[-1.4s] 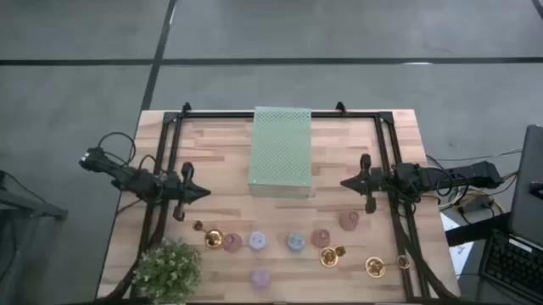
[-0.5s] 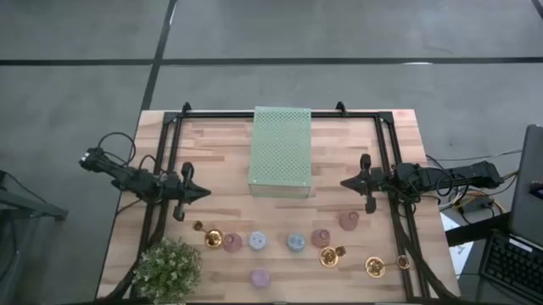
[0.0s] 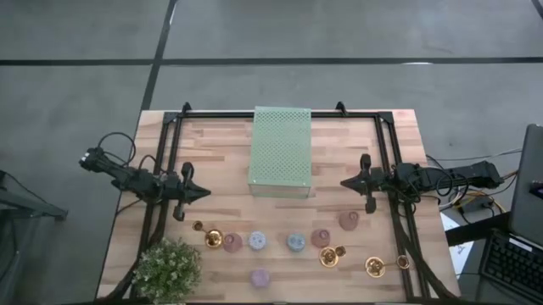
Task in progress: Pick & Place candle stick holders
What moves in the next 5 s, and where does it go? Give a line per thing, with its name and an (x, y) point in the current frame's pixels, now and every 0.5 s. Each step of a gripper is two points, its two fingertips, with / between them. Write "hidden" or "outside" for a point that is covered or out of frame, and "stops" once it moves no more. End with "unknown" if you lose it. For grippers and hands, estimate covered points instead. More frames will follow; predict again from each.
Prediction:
robot's right gripper: (340, 183)/(340, 183) (340, 183)/(340, 183) (340, 183)/(340, 183) (342, 179)/(342, 179) (378, 222)/(378, 222) (386, 226)/(380, 222) (353, 237)/(342, 225) (348, 255)/(338, 244) (340, 264)/(331, 252) (336, 261)/(330, 252) (334, 257)/(333, 256)

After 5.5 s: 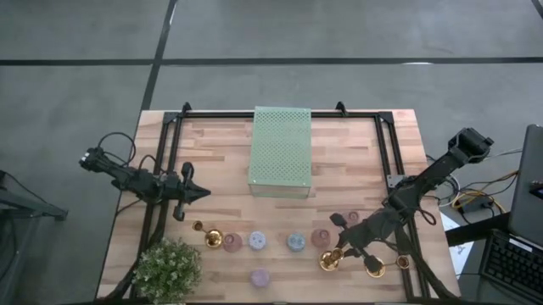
gold candlestick holder: (331, 259) (316, 233) (308, 185) (300, 136) (298, 113) (299, 106) stops
robot's right gripper: (331, 260)/(330, 258) (314, 232)/(314, 230) (299, 178)/(299, 176) (297, 119)/(298, 118) (290, 101)/(291, 100) (296, 95)/(297, 94) (299, 96)/(300, 95) (297, 94)/(298, 93) (297, 97)/(299, 96) (298, 101)/(300, 98) (305, 105)/(311, 97)

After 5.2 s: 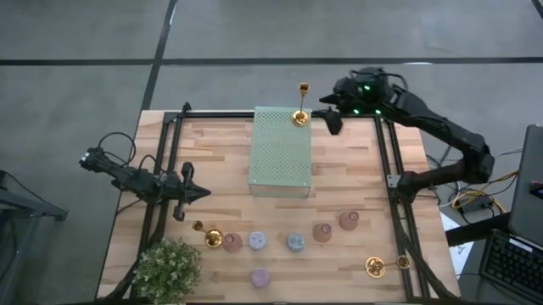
tall gold candlestick holder: (386, 265) (386, 265) (386, 265) (386, 265) (386, 265) (386, 265) (386, 265) (386, 265) (386, 265) (379, 257) (360, 237)
robot's right gripper: (313, 113)/(319, 102) (343, 157)/(342, 142) (360, 206)/(357, 192) (376, 255)/(375, 240) (387, 260)/(389, 245) (401, 267)/(405, 251) (401, 267)/(405, 251) (398, 272)/(401, 256) (400, 271)/(403, 258) (401, 268)/(402, 259) (394, 252)/(395, 244)

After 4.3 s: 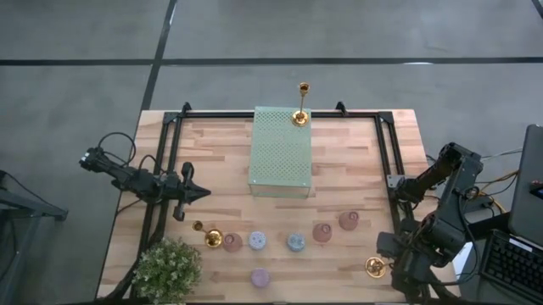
tall gold candlestick holder: (386, 265) (368, 245) (349, 225) (331, 203) (312, 170) (298, 141) (308, 141) (327, 161) (341, 174) stops
robot's right gripper: (401, 268)/(402, 260) (398, 260)/(399, 251) (386, 234)/(387, 227) (353, 194)/(354, 188) (324, 162)/(326, 156) (324, 138)/(326, 131) (334, 138)/(335, 132) (355, 160)/(356, 154) (364, 171)/(366, 165) (355, 173)/(358, 167) (349, 176)/(352, 167)

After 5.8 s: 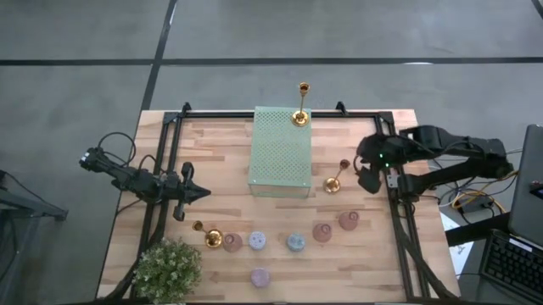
tall gold candlestick holder: (337, 176) (337, 175) (337, 175) (335, 175) (327, 169) (315, 156) (307, 141) (306, 128) stops
robot's right gripper: (356, 174)/(360, 164) (347, 174)/(351, 164) (338, 173)/(341, 163) (337, 167)/(337, 166) (333, 159)/(334, 158) (320, 149)/(321, 148) (305, 133)/(305, 131) (305, 116)/(306, 115) (305, 112)/(305, 111) (304, 114)/(304, 113) (303, 117)/(304, 114)

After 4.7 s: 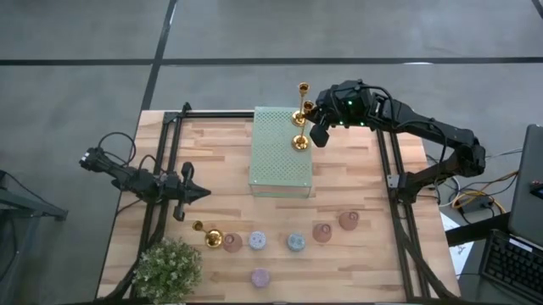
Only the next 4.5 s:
robot's right gripper: (304, 116)/(304, 114) (303, 119)/(305, 114) (308, 122)/(313, 111) (322, 142)/(326, 129) (325, 182)/(324, 168) (311, 227)/(307, 211) (295, 246)/(290, 231) (304, 243)/(300, 229) (328, 238)/(325, 224) (329, 239)/(328, 226)

